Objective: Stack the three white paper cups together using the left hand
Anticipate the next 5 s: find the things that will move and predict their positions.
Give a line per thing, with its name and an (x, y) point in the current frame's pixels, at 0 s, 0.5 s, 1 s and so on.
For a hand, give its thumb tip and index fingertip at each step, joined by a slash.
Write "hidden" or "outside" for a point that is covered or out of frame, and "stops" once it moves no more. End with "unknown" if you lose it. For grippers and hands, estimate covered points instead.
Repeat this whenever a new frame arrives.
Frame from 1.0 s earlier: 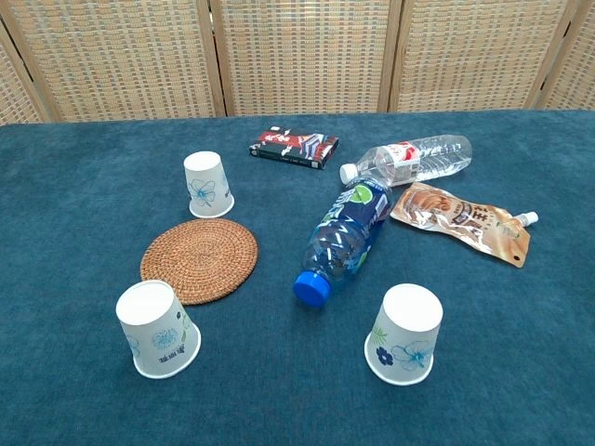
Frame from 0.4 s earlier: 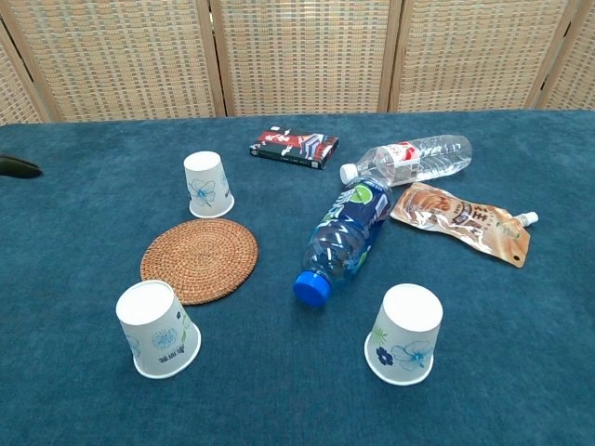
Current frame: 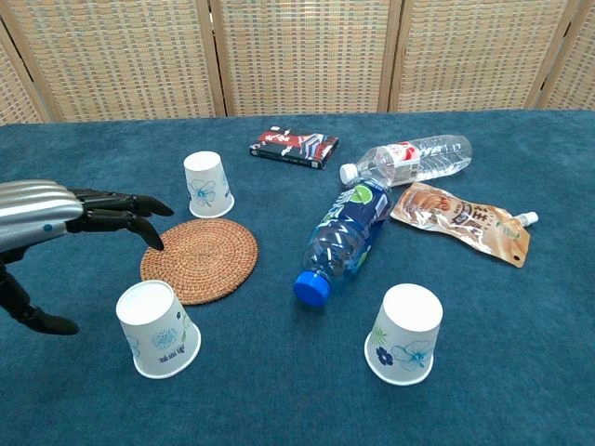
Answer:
white paper cup with blue flowers: (159, 329) (159, 329) (183, 285) (303, 243) (381, 256) (412, 284) (407, 328) stops
white paper cup with blue flowers: (208, 185) (208, 185) (208, 185) (208, 185) (208, 185) (208, 185) (208, 185) (208, 185) (208, 185) (216, 179) (237, 165)
silver and black five-fingered robot hand: (76, 328)/(162, 248) (127, 342)/(186, 289) (161, 296)/(199, 249) (283, 253)/(329, 204) (365, 265)/(416, 217) (400, 286)/(469, 227) (375, 267)/(496, 163) (271, 157)/(324, 89) (205, 169)/(232, 123) (205, 177)/(225, 141) (227, 169)/(244, 134)

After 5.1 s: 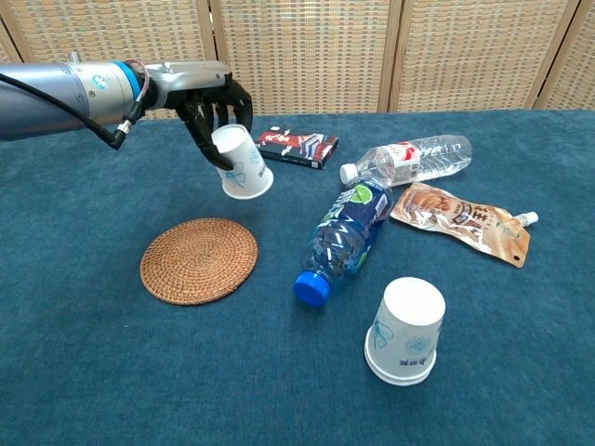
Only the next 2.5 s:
white paper cup with blue flowers: (241, 162) (358, 231) (396, 258) (414, 284) (408, 324) (408, 324)
silver and black five-fingered robot hand: (232, 167)/(247, 133) (330, 241)/(379, 190) (373, 269)/(420, 220) (391, 272)/(451, 210) (319, 203)/(410, 89) (119, 125)/(153, 12)

